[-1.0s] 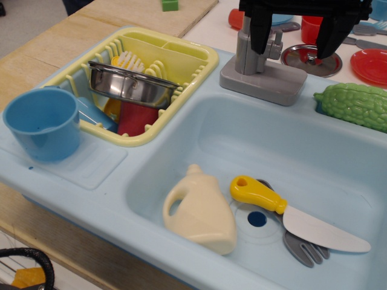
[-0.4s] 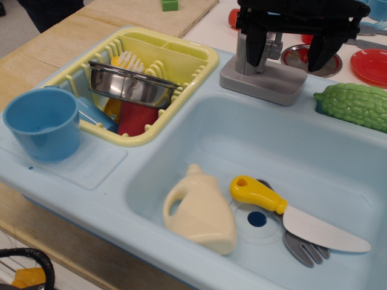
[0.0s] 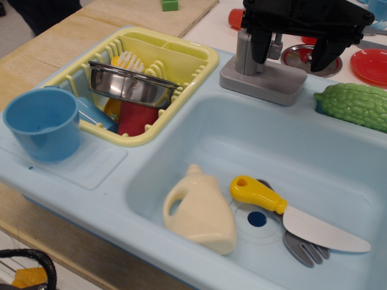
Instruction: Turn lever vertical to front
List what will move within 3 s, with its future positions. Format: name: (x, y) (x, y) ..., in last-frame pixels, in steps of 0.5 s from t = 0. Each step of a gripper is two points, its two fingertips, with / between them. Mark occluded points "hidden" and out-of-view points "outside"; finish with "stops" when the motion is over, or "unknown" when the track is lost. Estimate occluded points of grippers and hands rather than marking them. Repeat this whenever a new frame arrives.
black robot gripper: (260, 63)/(314, 71) (266, 46)/(322, 54) (268, 45)/(327, 51) (271, 48)/(301, 51) (272, 51)/(284, 52) (271, 60)/(284, 59) (270, 68)/(283, 66)

